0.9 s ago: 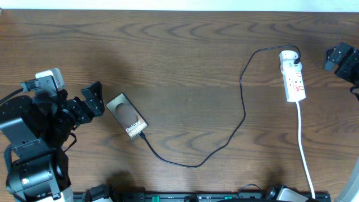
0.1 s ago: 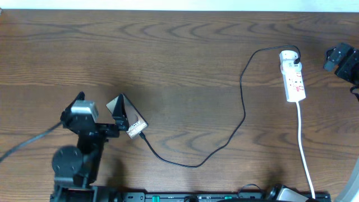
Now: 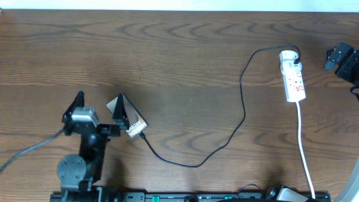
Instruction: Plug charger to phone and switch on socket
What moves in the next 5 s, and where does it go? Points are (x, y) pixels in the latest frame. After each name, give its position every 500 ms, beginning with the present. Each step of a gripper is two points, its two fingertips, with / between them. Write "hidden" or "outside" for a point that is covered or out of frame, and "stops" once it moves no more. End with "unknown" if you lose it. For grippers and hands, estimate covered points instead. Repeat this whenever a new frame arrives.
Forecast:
robot's left gripper: (85, 92)/(121, 95) (86, 110)/(117, 108) (86, 117)/(115, 113) stops
robot's right gripper: (328, 51)/(358, 66) (328, 51)/(358, 66) (328, 51)/(358, 66) (328, 51)/(358, 66) (328, 51)/(358, 66) (325, 52)/(354, 67) (283, 63)/(315, 63) (258, 106)/(288, 101) (254, 117)/(282, 113) (255, 117)/(283, 113) (256, 117)/(287, 113)

